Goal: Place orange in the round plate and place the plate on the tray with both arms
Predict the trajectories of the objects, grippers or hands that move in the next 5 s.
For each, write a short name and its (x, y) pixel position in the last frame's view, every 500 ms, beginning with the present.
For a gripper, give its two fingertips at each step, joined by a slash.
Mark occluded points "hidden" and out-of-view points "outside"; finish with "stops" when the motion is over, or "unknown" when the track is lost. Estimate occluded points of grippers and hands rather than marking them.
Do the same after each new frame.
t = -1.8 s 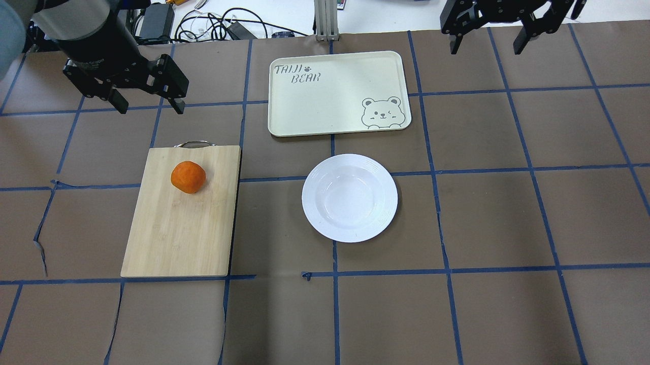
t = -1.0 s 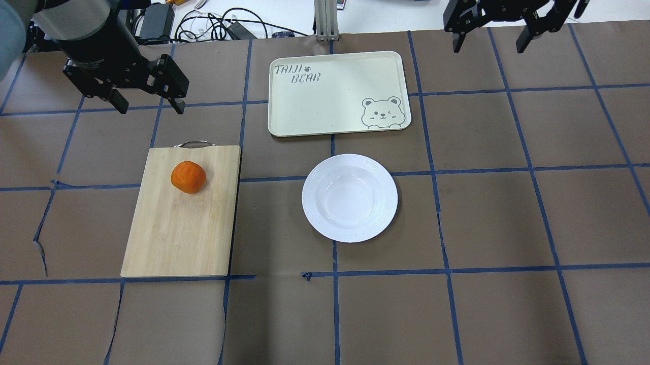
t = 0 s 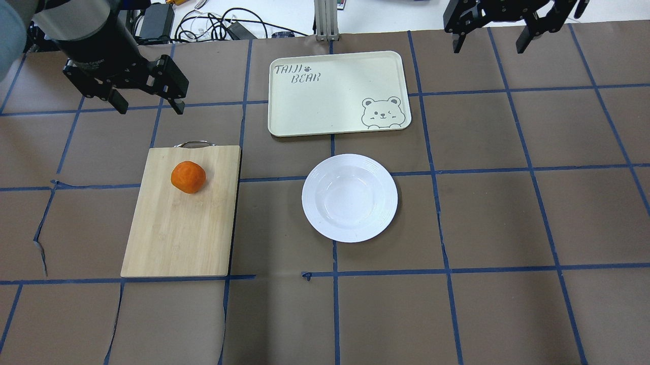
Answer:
orange: (188, 177) (188, 177) (188, 177) (188, 177) (188, 177) (192, 176) (217, 171) (241, 165) (269, 162) (327, 184) (348, 196)
robot's left gripper: (127, 111)/(179, 111) (127, 111)/(179, 111) (128, 112)/(180, 112) (143, 145)/(189, 145) (158, 163)/(193, 175) (170, 159)/(198, 176) (174, 165)/(198, 179) (184, 154)/(209, 161) (254, 158)/(282, 154) (318, 183)/(346, 174) (334, 196)/(362, 188)

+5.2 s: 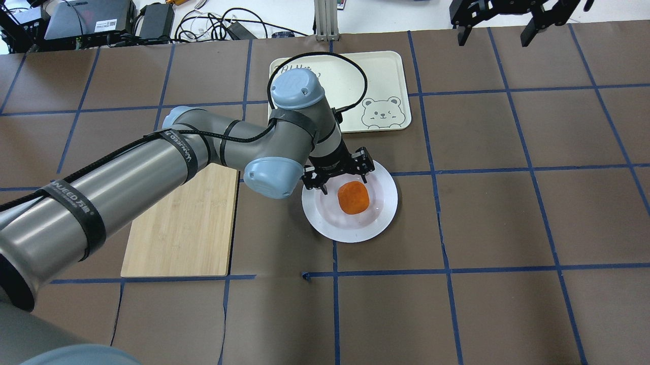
orange: (353, 198) (358, 196) (359, 196) (359, 196) (359, 196) (358, 196) (356, 197) (347, 198) (339, 195) (335, 178) (320, 142)
white round plate: (349, 198) (349, 198) (349, 198) (349, 198) (349, 198) (349, 198) (349, 198) (349, 198) (344, 195) (341, 181) (338, 143)
robot's left gripper: (327, 188)/(363, 177) (283, 155)/(321, 143) (203, 121)/(249, 116) (180, 101)/(231, 96) (177, 110)/(229, 105) (176, 112)/(228, 108) stops
robot's right gripper: (463, 42)/(520, 43) (453, 67)/(507, 72) (416, 110)/(459, 121) (391, 154)/(425, 164) (381, 171)/(412, 180) (379, 181)/(409, 190) (373, 191)/(402, 201) (365, 197)/(388, 207) (369, 200)/(376, 204) (368, 190)/(371, 191) (366, 145)/(369, 146)

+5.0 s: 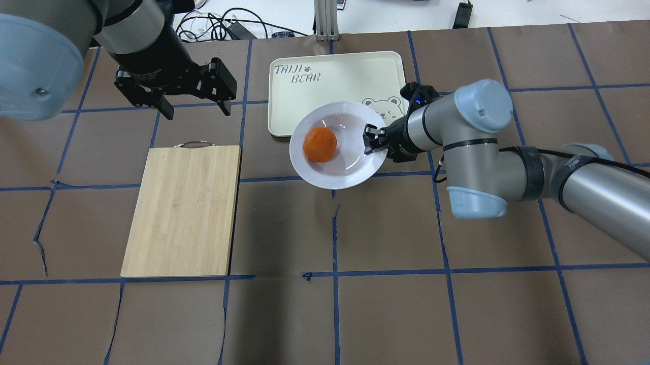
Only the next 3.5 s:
orange: (320, 144) (322, 124) (324, 105) (327, 85) (341, 85) (357, 87) (351, 86) (344, 85)
white round plate: (338, 145) (340, 125) (341, 106) (342, 86) stops
robot's right gripper: (367, 152)/(369, 153) (360, 97)/(363, 99) (364, 80)/(367, 82) (367, 91)/(369, 93) (370, 79)/(387, 91) (415, 61)/(449, 71) (440, 55)/(490, 58) (450, 75)/(507, 69)

